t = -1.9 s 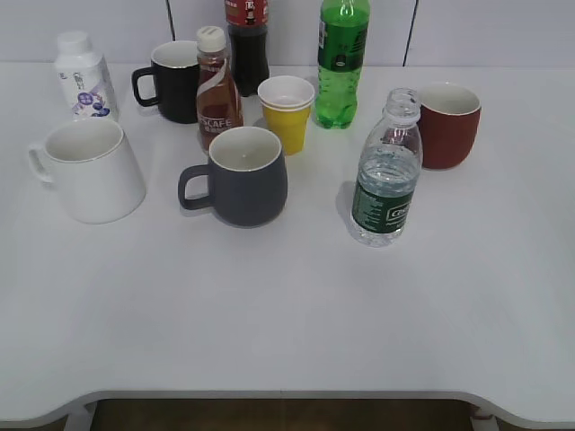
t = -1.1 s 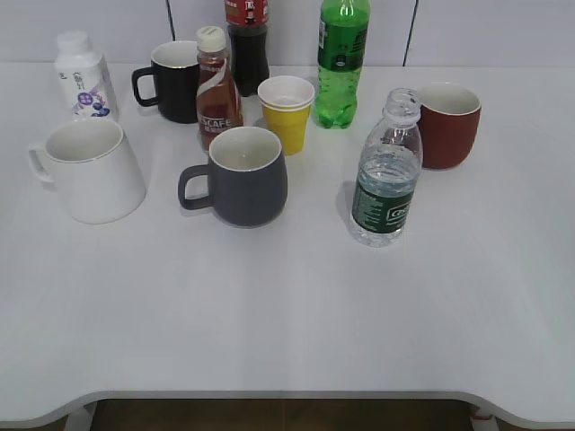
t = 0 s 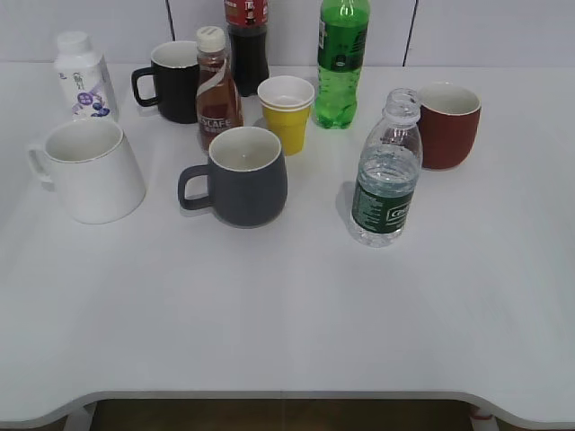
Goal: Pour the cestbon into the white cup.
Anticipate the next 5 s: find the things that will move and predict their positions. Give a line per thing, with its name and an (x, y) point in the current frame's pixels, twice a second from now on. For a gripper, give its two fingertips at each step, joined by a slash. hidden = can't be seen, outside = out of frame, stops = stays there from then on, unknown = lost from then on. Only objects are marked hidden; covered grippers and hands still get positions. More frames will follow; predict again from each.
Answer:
white mug: (91, 170) (91, 170) (91, 170) (91, 170) (83, 159) (76, 148) (68, 136) (73, 136) stops
robot's left gripper: outside outside outside/(18, 166) (9, 170)/(38, 171) (21, 165)/(49, 170) (44, 151)/(55, 154) (24, 104)/(26, 105) (33, 90)/(35, 91) stops
robot's right gripper: outside outside outside outside outside outside outside outside (499, 222)/(540, 180) (480, 173)/(512, 171) (435, 217)/(487, 201)

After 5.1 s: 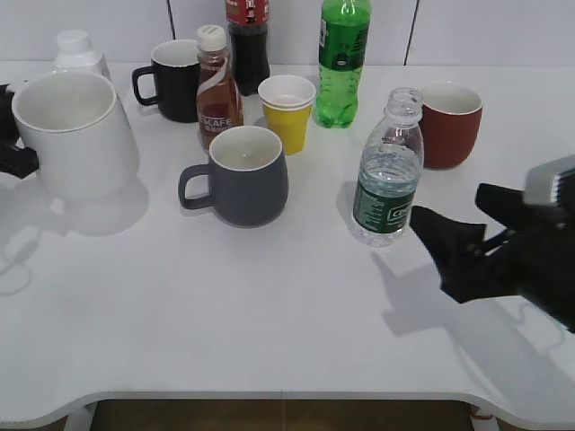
white mug: (75, 136) (126, 166) (178, 197) (222, 229) (236, 256) (236, 247) (235, 239) (233, 231) (195, 169) (116, 67) (112, 104)
clear water bottle with green label: (387, 173) (375, 162) (361, 144) (337, 98) (323, 99) (320, 82) (317, 66) (315, 79) (330, 71) (393, 36) (417, 46)
robot's left gripper: (35, 91)/(37, 92) (35, 95)/(37, 97) (158, 137)/(160, 139) (191, 167)/(193, 168) (205, 191)/(207, 193) (192, 174)/(194, 175) (198, 176)/(200, 177) (198, 175)/(200, 177) (170, 121)/(172, 122) (71, 21)/(73, 22) (80, 98)/(82, 98)
robot's right gripper: (419, 216)/(477, 198) (360, 191)/(407, 185) (339, 182)/(370, 155) (334, 130)/(348, 82) (334, 121)/(333, 70) (333, 118)/(325, 69) (327, 53)/(318, 1) (326, 93)/(323, 42) (303, 113)/(327, 70) (343, 58)/(377, 46) (373, 88)/(406, 73)

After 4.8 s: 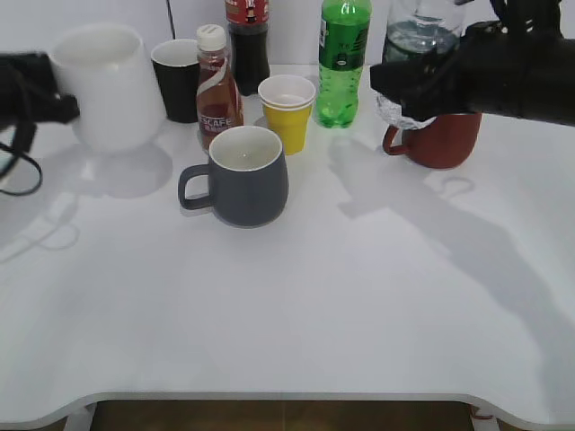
white mug: (107, 88) (123, 139) (128, 164) stops
clear water bottle with green label: (420, 42) (413, 55) (410, 61) (407, 58) (412, 81) (413, 121) (404, 147) (402, 154) stops
robot's left gripper: (63, 61)/(65, 61) (91, 125)/(93, 126) (90, 134)/(91, 134) (81, 144)/(98, 148) (69, 149)/(91, 155) (51, 162)/(74, 169) (35, 146)/(60, 153) (9, 127)/(37, 136) outside outside outside
robot's right gripper: (377, 77)/(410, 63) (369, 100)/(400, 87) (368, 99)/(400, 87) (365, 96)/(396, 84) (364, 101)/(396, 89) (379, 153)/(411, 144) (367, 184)/(397, 172) (361, 184)/(399, 166) (416, 71)/(471, 47) outside outside

